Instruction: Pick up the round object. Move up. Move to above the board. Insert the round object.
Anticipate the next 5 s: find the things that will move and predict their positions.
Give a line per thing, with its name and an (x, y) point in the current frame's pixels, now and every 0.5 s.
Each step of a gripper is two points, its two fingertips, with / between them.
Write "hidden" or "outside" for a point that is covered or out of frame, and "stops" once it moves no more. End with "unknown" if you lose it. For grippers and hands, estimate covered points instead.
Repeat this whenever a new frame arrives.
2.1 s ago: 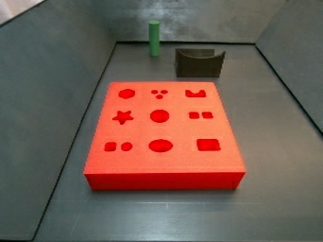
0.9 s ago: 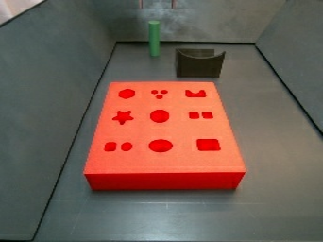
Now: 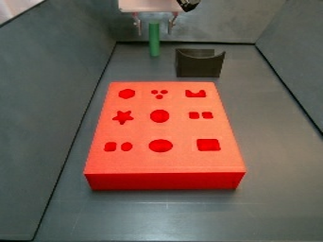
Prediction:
green cylinder peg: (154, 38) (154, 38) (154, 38) (147, 38) (147, 38) (146, 35) (146, 21) (143, 5) hidden hidden hidden
gripper: (169, 34)/(143, 34) (165, 34)/(139, 35) (162, 35)/(136, 35) (154, 34)/(142, 35) (153, 34)/(141, 35) (153, 31)/(142, 32) (154, 15)/(142, 16) outside outside outside outside

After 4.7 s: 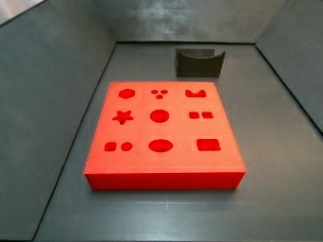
green cylinder peg: hidden hidden hidden hidden hidden hidden (147, 21) (152, 48) (156, 75) (156, 87) (155, 90)
gripper: outside outside outside outside outside outside (165, 8)/(136, 8) (172, 44)/(147, 45) (170, 68)/(147, 69) (168, 83)/(147, 83) (168, 83)/(146, 84)

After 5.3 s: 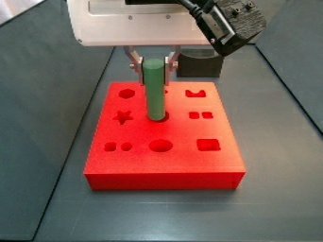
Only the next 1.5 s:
green cylinder peg: (155, 90) (157, 92) (157, 100) (155, 107)
gripper: (168, 83)/(146, 84) (170, 84)/(148, 85) (169, 94)/(148, 94) (166, 102)/(146, 103)

